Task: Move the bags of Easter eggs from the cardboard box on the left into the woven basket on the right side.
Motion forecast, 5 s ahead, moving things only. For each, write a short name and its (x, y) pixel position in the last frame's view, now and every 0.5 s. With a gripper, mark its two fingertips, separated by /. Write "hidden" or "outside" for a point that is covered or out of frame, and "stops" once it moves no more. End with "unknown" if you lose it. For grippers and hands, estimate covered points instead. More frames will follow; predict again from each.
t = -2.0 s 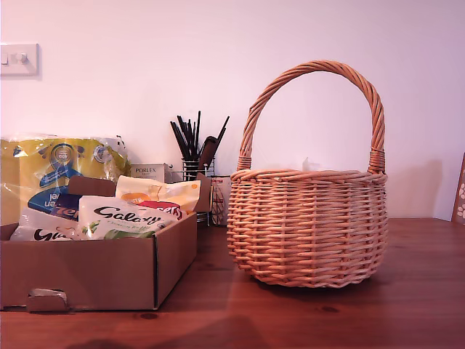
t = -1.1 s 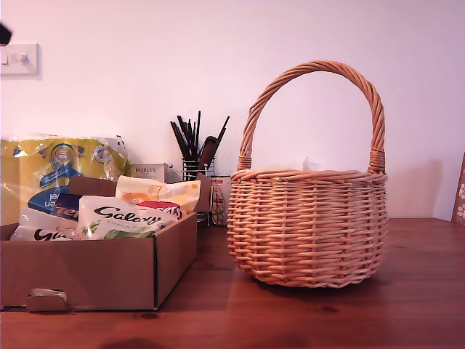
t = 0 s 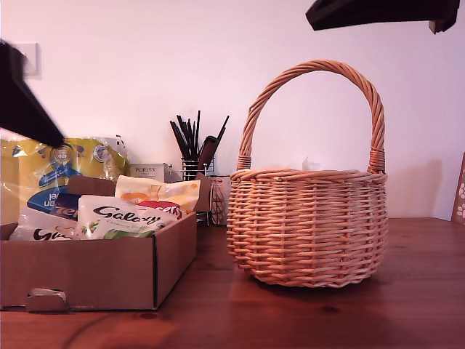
white and green Galaxy egg bag: (121, 236) (121, 236) (121, 239) (119, 246) (116, 249) (112, 247) (99, 229) (93, 194) (78, 173) (89, 240) (89, 244)
left gripper: (59, 145)/(62, 140) (99, 208)/(102, 204) (115, 233)/(116, 207) (124, 246)/(127, 219) (123, 249)/(129, 233) (126, 244)/(128, 238) (118, 222)/(121, 217) (119, 175)/(122, 171) (119, 135)/(123, 131) (96, 185)/(100, 181) (93, 247)/(97, 217)
right gripper: (313, 28)/(307, 16) (320, 41)/(313, 28) (323, 46)/(316, 34) (325, 49)/(318, 38) (325, 50)/(319, 39) (328, 53)/(321, 41) (329, 55)/(323, 44) (335, 62)/(329, 53) (349, 80)/(342, 70) (350, 81)/(343, 71) (340, 71)/(332, 61)

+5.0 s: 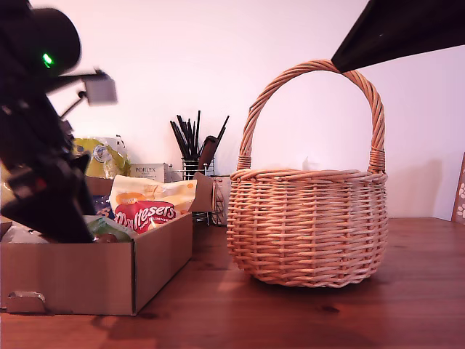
white and green Galaxy egg bag: (89, 244) (89, 248) (88, 235) (87, 196) (114, 138) (241, 73) (295, 125) hidden hidden hidden hidden
left gripper: (93, 247)/(97, 217) (105, 264)/(113, 239) (112, 247)/(119, 230) (116, 200)/(122, 190) (142, 132)/(147, 127) (251, 58)/(256, 53) (308, 118)/(312, 113) (327, 157)/(334, 149) (322, 182)/(334, 170) (293, 158)/(307, 147) (228, 79)/(238, 74)
right gripper: (340, 71)/(332, 61) (340, 72)/(332, 61) (342, 74)/(334, 63) (343, 75)/(334, 64) (345, 78)/(338, 68) (388, 105)/(379, 93) (420, 97)/(409, 86) (436, 97)/(424, 86) (441, 101)/(429, 90) (414, 94)/(403, 84) (341, 74)/(335, 66)

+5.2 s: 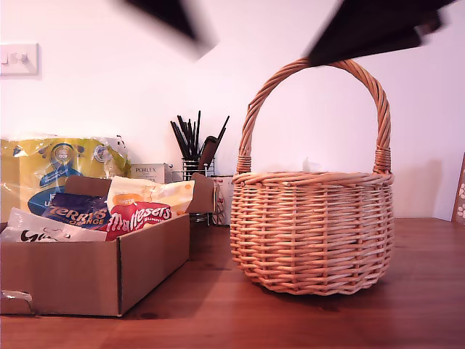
white and green Galaxy egg bag: (47, 254) (47, 254) (47, 254) (47, 254) (47, 254) (46, 255) (47, 248) (51, 237) (53, 236) (59, 234) (68, 232)
left gripper: (201, 47)/(211, 44) (126, 138)/(133, 134) (72, 193)/(78, 186) (49, 201)/(58, 187) (33, 222)/(43, 204) (29, 242)/(36, 227) (30, 232)/(35, 227) (34, 215)/(39, 211) (33, 214)/(38, 210) (39, 207)/(44, 203) (51, 195)/(57, 192)
right gripper: (312, 65)/(307, 59) (285, 86)/(279, 79) (267, 98)/(262, 90) (260, 83)/(255, 75) (245, 64)/(239, 55) (230, 73)/(225, 64) (190, 78)/(184, 71) (132, 104)/(117, 95) (111, 144)/(88, 137) (104, 151)/(77, 147) (107, 164)/(78, 161)

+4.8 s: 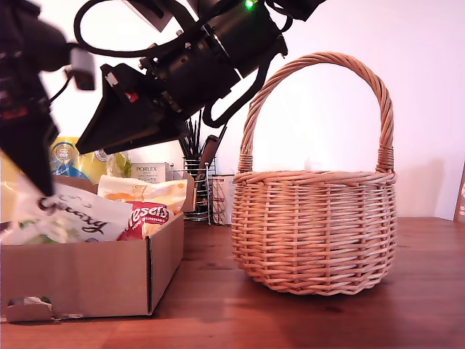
white and green Galaxy egg bag: (65, 231) (73, 233) (74, 248) (74, 257) stops
left gripper: (48, 196)/(53, 192) (57, 195)/(62, 192) (62, 195)/(68, 191) (61, 195)/(66, 192) (53, 196)/(59, 192) (49, 194)/(54, 191) (46, 192)/(51, 189) (52, 190)/(57, 186) (56, 186)/(62, 182) (52, 229)/(57, 214) (53, 237)/(59, 222)
right gripper: (106, 153)/(77, 148) (109, 180)/(79, 181) (74, 227)/(60, 216) (53, 259)/(50, 240) (56, 266)/(55, 250) (65, 264)/(63, 256) (80, 233)/(76, 227) (97, 164)/(91, 158) (133, 118)/(126, 112) (165, 119)/(158, 113) (177, 121)/(170, 115)

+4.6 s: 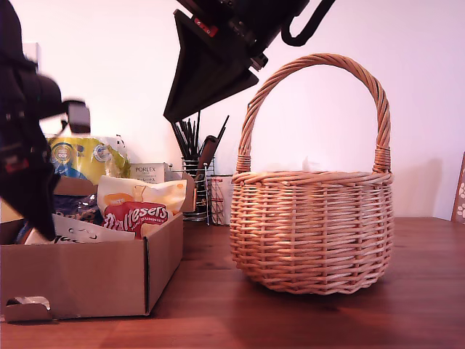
white and green Galaxy egg bag: (74, 257) (76, 252) (77, 248) (78, 244) (86, 221) (98, 211) (122, 181) (144, 160) (165, 158) (148, 201) (134, 240)
cardboard box: (81, 257) (85, 258) (90, 259) (94, 260) stops
left gripper: (51, 240)/(56, 222) (54, 236)/(59, 222) (57, 232)/(63, 223) (60, 228)/(66, 224) (76, 198)/(81, 194) (92, 183)/(97, 180) (115, 146)/(120, 143) (132, 124)/(137, 120) (162, 101)/(167, 96) (197, 52)/(201, 47) (211, 28)/(214, 23)
right gripper: (171, 121)/(164, 115) (179, 121)/(171, 115) (186, 121)/(178, 114) (193, 121)/(185, 114) (195, 124)/(187, 119) (178, 180)/(158, 177) (203, 152)/(182, 149) (277, 50)/(270, 44) (351, 74)/(343, 68) (397, 74)/(386, 68) (422, 75)/(409, 69)

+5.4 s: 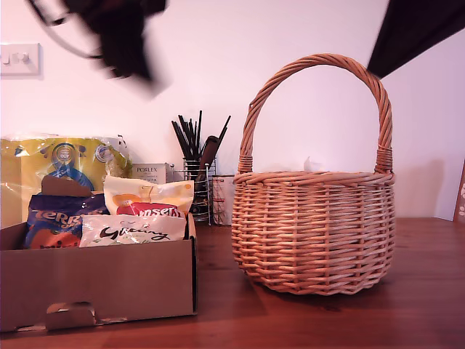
white and green Galaxy egg bag: (131, 254) (132, 254) (132, 254) (131, 254) (132, 255) (133, 256) (142, 234) (166, 182) (189, 129) (238, 106) (291, 118)
left gripper: (154, 89)/(160, 84) (129, 103)/(135, 100) (112, 157)/(119, 152) (94, 212)/(102, 204) (93, 256)/(109, 231) (100, 272)/(119, 251) (116, 243)/(126, 231) (140, 179)/(147, 170) (164, 115)/(169, 109) (223, 87)/(226, 82) (291, 103)/(294, 98)
right gripper: (379, 78)/(368, 71) (363, 76)/(353, 71) (356, 71)/(346, 64) (348, 65)/(339, 57) (349, 65)/(340, 59) (351, 67)/(341, 60) (353, 68)/(343, 61) (356, 70)/(347, 63) (360, 71)/(351, 64) (379, 59)/(370, 52) (405, 39)/(395, 32)

